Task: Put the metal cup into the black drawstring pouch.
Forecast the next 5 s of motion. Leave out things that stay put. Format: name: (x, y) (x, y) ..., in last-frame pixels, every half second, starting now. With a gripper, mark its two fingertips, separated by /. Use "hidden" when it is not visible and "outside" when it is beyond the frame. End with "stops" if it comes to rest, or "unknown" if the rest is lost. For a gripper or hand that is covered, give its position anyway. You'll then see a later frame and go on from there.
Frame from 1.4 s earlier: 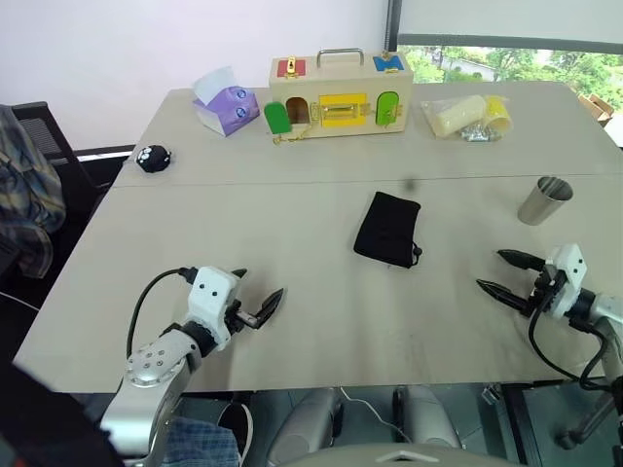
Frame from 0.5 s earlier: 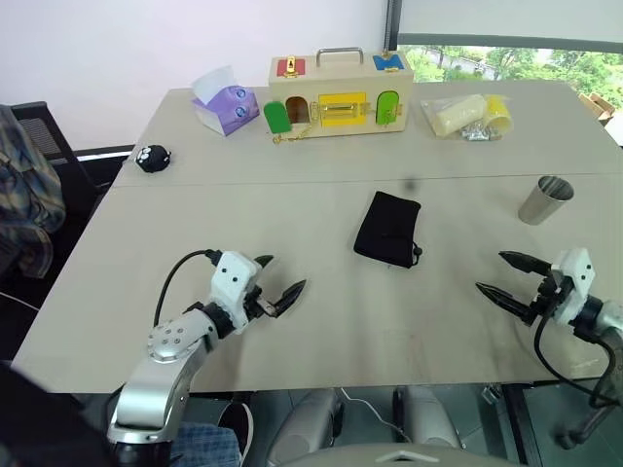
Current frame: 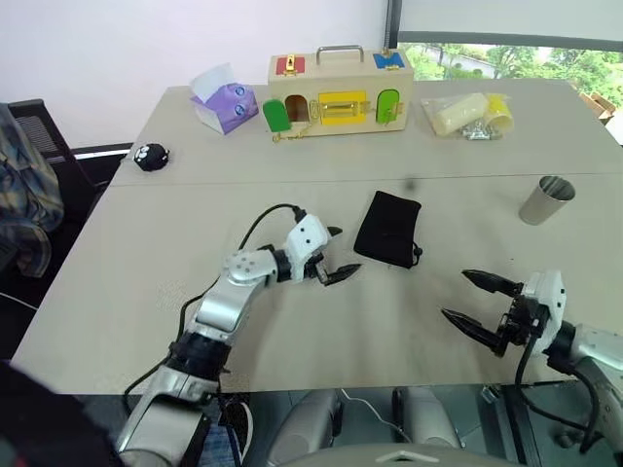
black drawstring pouch: (387, 230) (387, 219) (387, 208) (384, 194) (379, 186) (382, 195) (396, 196) (394, 195) (393, 196) (389, 199) (380, 198)
metal cup: (544, 200) (546, 200) (548, 200) (547, 198) (550, 198) (534, 197) (415, 226) (410, 205) (401, 199) (395, 200) (385, 202)
left gripper: (343, 231)/(362, 264) (352, 212)/(366, 235) (362, 194)/(369, 206) (366, 173)/(368, 177) (358, 164)/(361, 168) (364, 174)/(367, 178) (386, 179)/(388, 183) (390, 181)/(393, 186) (393, 181)/(396, 186) (397, 185)/(401, 189) (385, 179)/(388, 183)
right gripper: (461, 271)/(441, 310) (500, 238)/(471, 274) (539, 205)/(501, 237) (567, 185)/(530, 214) (548, 180)/(528, 212) (523, 190)/(512, 207) (410, 218)/(397, 236) (396, 195)/(382, 203) (406, 192)/(382, 199) (406, 197)/(382, 202) (410, 192)/(382, 208)

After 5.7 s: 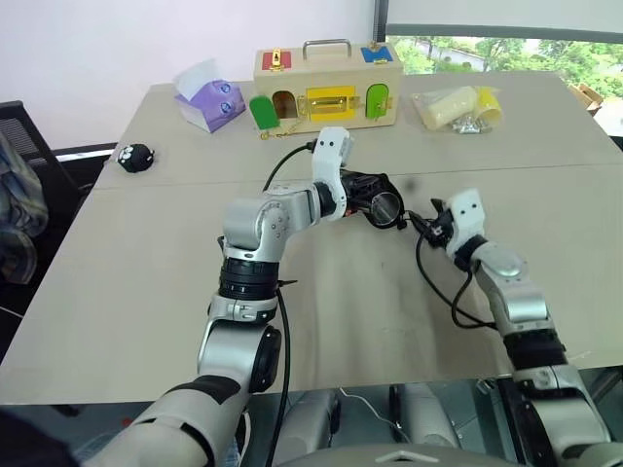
black drawstring pouch: (374, 197) (371, 196) (371, 196) (370, 196) (369, 195) (367, 194) (371, 188) (397, 164) (403, 167) (401, 172) (385, 182)
metal cup: (380, 202) (376, 200) (376, 200) (375, 200) (374, 200) (372, 199) (375, 191) (396, 159) hidden hidden hidden
left gripper: (378, 177)/(381, 181) (374, 175)/(377, 179) (374, 175)/(377, 179) (373, 175)/(376, 179) (372, 175)/(375, 179) (370, 173)/(373, 177) (369, 170)/(372, 174) (380, 149)/(384, 154) (395, 118)/(399, 123) (404, 92)/(413, 97) (391, 85)/(416, 89)
right gripper: (431, 199)/(408, 211) (423, 216)/(414, 222) (419, 220)/(415, 223) (417, 219)/(412, 224) (415, 211)/(404, 221) (411, 210)/(408, 212) (436, 156)/(432, 159) (440, 26)/(434, 29) (429, 18)/(423, 24) (420, 10)/(413, 17) (416, 1)/(409, 7)

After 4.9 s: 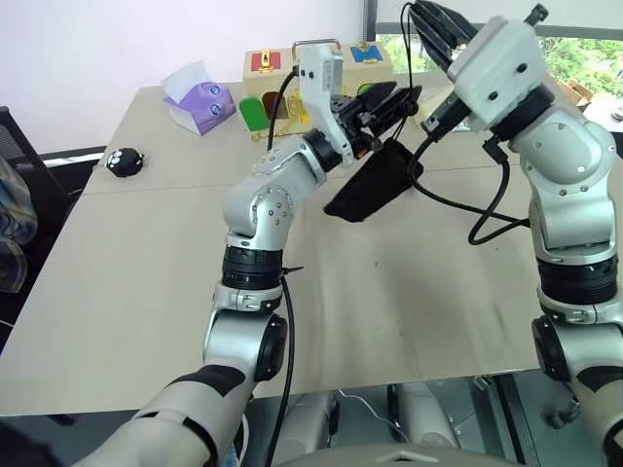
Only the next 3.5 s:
black drawstring pouch: (376, 182) (422, 180) (365, 177) (378, 169) (394, 199) (407, 217) (404, 210) (405, 210)
metal cup: hidden (428, 174) (372, 174) (384, 165) hidden hidden hidden hidden
left gripper: (396, 83)/(422, 87) (368, 94)/(393, 96) (387, 88)/(417, 96) (403, 90)/(418, 94) (397, 152)/(403, 158) (399, 183)/(411, 195) (357, 186)/(380, 205) (311, 210)/(333, 227)
right gripper: (416, 1)/(409, 7) (417, 3)/(410, 9) (418, 5)/(411, 12) (413, 4)/(407, 11) outside outside (442, 121)/(427, 133) (446, 217)/(428, 233)

